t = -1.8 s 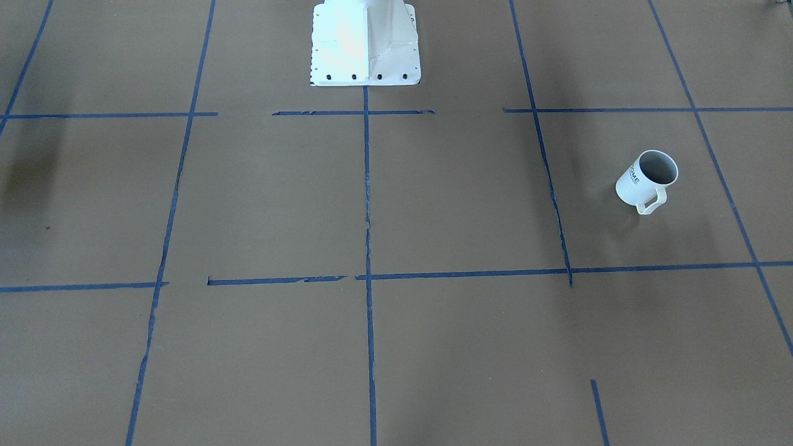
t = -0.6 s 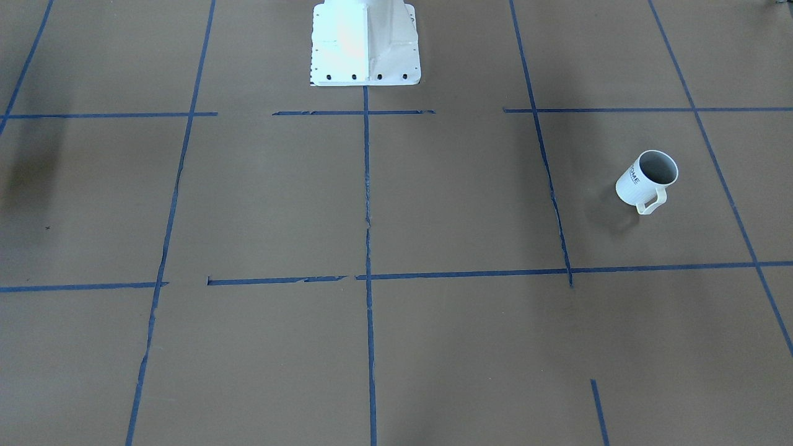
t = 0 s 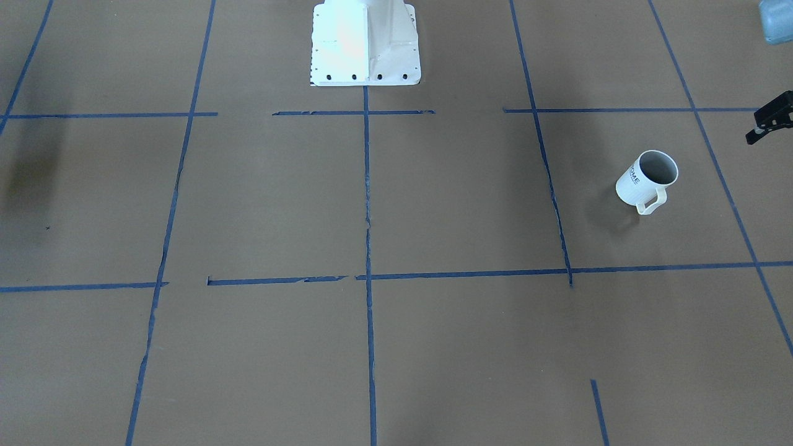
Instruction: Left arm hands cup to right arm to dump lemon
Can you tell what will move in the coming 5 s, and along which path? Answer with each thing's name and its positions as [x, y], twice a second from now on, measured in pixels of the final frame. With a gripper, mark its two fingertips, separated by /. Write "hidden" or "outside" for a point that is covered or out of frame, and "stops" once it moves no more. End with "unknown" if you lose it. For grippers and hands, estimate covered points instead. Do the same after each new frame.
white mug: [646, 181] [646, 181] [646, 181] [646, 181] [649, 179] [652, 176] [653, 185] [605, 188] [550, 190] [500, 192] [462, 195]
robot's left gripper: [788, 153]/[744, 144] [718, 165]/[677, 163] [693, 167]/[654, 166] [686, 168]/[649, 168] [669, 171]/[658, 171] [670, 169]/[669, 169] [676, 171]/[675, 172] [643, 176]/[642, 177] [581, 171]/[580, 172] [514, 173]/[512, 174] [470, 182]/[469, 184]
robot's right gripper: outside outside outside outside outside outside outside outside [52, 189]/[3, 231] [162, 206]/[125, 253] [298, 186]/[265, 226]

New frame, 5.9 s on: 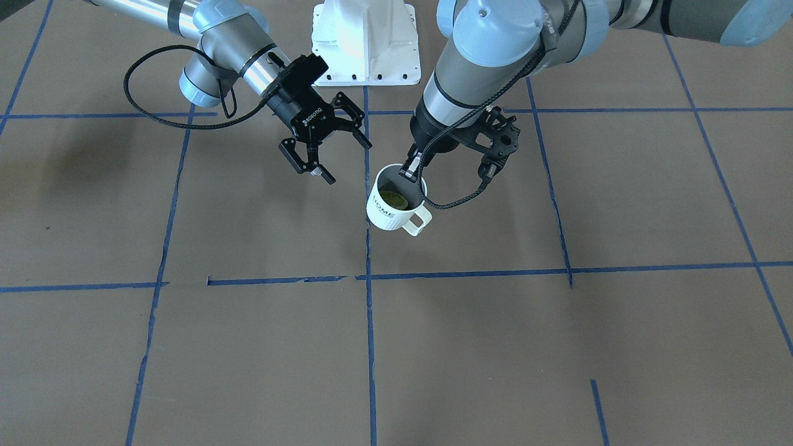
white mug: [396, 199] [382, 187] [367, 174] [358, 165] [355, 161] [352, 156] [351, 154] [313, 173] [268, 195] [203, 197] [103, 161]
yellow-green lemon: [393, 201] [378, 188] [363, 175] [354, 166] [352, 161] [350, 156] [348, 154] [312, 173] [270, 196] [205, 198] [102, 162]
robot's left gripper: [409, 176]/[408, 178] [386, 159]/[385, 161] [375, 150]/[374, 152] [368, 139]/[367, 141] [364, 130]/[363, 131] [363, 127]/[362, 128] [378, 117]/[358, 139] [449, 127]/[417, 153] [528, 158]/[486, 164] [586, 176]/[540, 172] [592, 175]/[545, 172]
robot's right gripper: [370, 150]/[337, 182] [370, 150]/[337, 181] [370, 150]/[337, 182] [370, 150]/[336, 182] [370, 149]/[337, 181] [370, 149]/[338, 180] [368, 151]/[338, 180] [362, 159]/[331, 188] [314, 198]/[276, 223] [236, 206]/[190, 227] [140, 162]/[87, 182]

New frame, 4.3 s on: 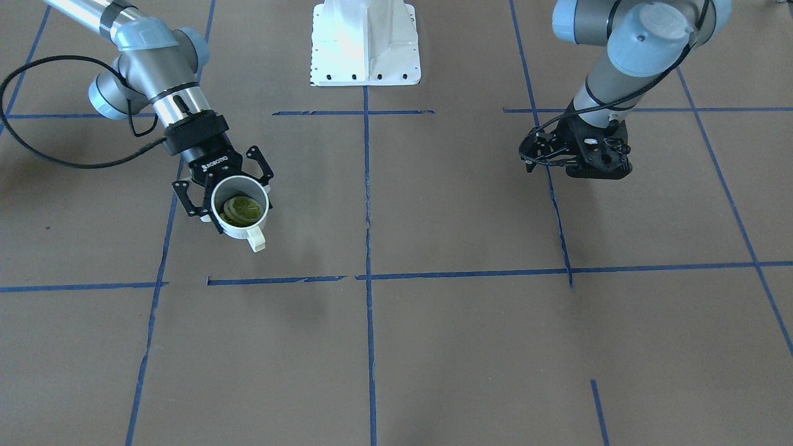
white mug: [239, 209] [134, 173] [48, 139] hidden hidden hidden hidden hidden hidden hidden hidden
yellow-green lemon: [242, 211] [135, 174] [42, 140] hidden hidden hidden hidden hidden hidden hidden hidden
robot's left gripper: [572, 173]/[527, 171] [593, 175]/[547, 172] [587, 171]/[542, 171] [576, 162]/[532, 164] [572, 163]/[528, 165] [569, 163]/[525, 165] [567, 164]/[524, 166] [563, 165]/[520, 167] stops
robot's right gripper: [270, 211]/[226, 233] [173, 181]/[122, 201] [82, 140]/[30, 160] [5, 133]/outside outside outside outside outside outside outside outside

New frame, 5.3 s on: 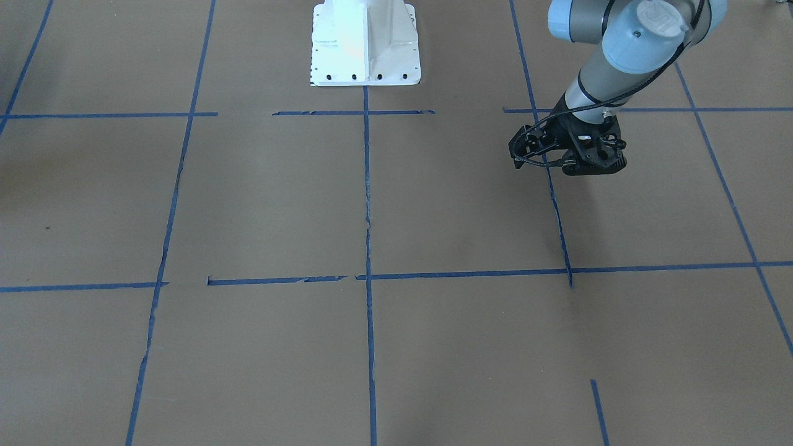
white mug: hidden hidden hidden hidden hidden hidden hidden hidden hidden [32, 266] [165, 258]
robot's left gripper: [559, 165]/[516, 167] [559, 165]/[515, 167] [558, 165]/[514, 166] [557, 165]/[513, 166] [556, 164]/[513, 166] [557, 165]/[513, 166] [557, 165]/[514, 166] [557, 165]/[514, 167] [556, 165]/[512, 166] [542, 164]/[497, 163] [535, 164]/[491, 166]
robot's right gripper: outside outside outside outside outside outside outside outside outside [71, 262]/[15, 298] [232, 273]/[186, 301]

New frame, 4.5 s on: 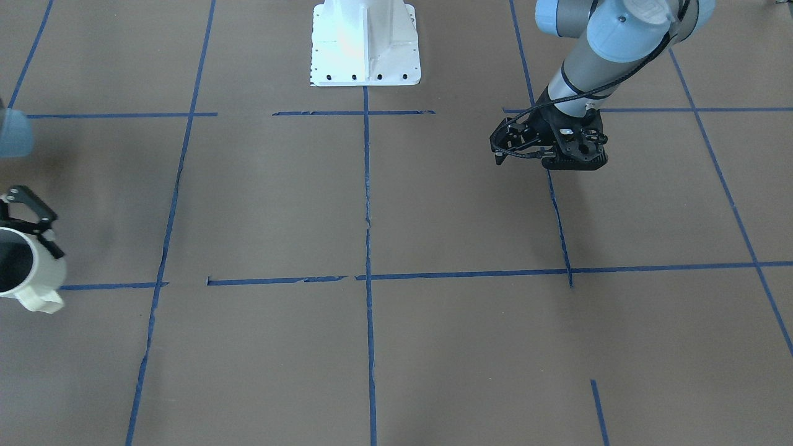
white mug: [24, 266] [157, 259] [290, 251] [343, 231] [372, 208] [380, 201] stops
robot's left gripper: [542, 164]/[498, 163] [536, 164]/[492, 166] [506, 170]/[464, 180] [473, 169]/[434, 182] [453, 175]/[415, 189] [439, 182]/[402, 196] [424, 181]/[386, 195] [415, 184]/[385, 194] [407, 185]/[389, 191] [406, 186]/[392, 191] [400, 188]/[398, 188]
robot's right gripper: [57, 260]/[1, 297] [224, 273]/[177, 302] [329, 256]/[286, 279] [379, 229]/[338, 249] [396, 208]/[357, 227] [400, 202]/[363, 221] stops

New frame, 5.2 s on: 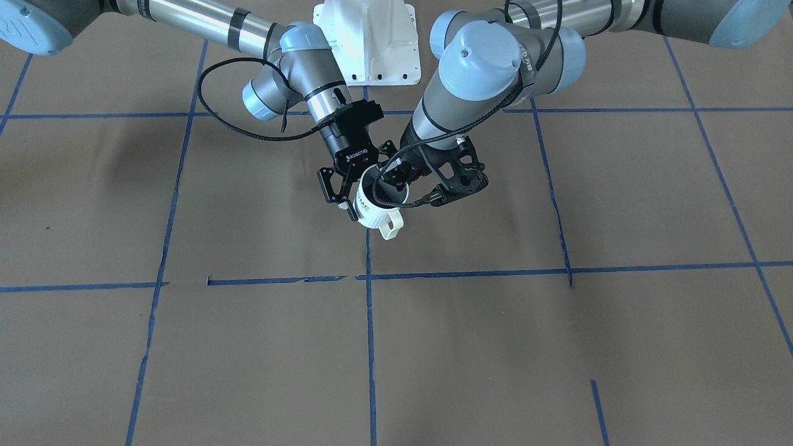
white mug: [380, 199] [379, 199] [380, 201] [388, 209] [403, 218] [495, 226] [580, 228] [628, 191] [650, 175] [659, 174] [663, 183]
robot's left gripper: [400, 188]/[398, 188] [399, 187]/[397, 188] [398, 187]/[396, 188] [401, 190]/[399, 191] [417, 208]/[416, 208] [504, 240]/[503, 241] [603, 218]/[601, 219] [655, 180]/[653, 180] [674, 165]/[672, 165] [677, 166]/[676, 167] [680, 179]/[678, 179]
robot's right gripper: [400, 200]/[359, 220] [399, 200]/[358, 220] [398, 199]/[358, 219] [399, 199]/[358, 219] [399, 199]/[358, 218] [400, 196]/[359, 217] [398, 201]/[355, 222] [362, 244]/[316, 267] [255, 262]/[199, 284] [127, 249]/[62, 274] [58, 223]/outside

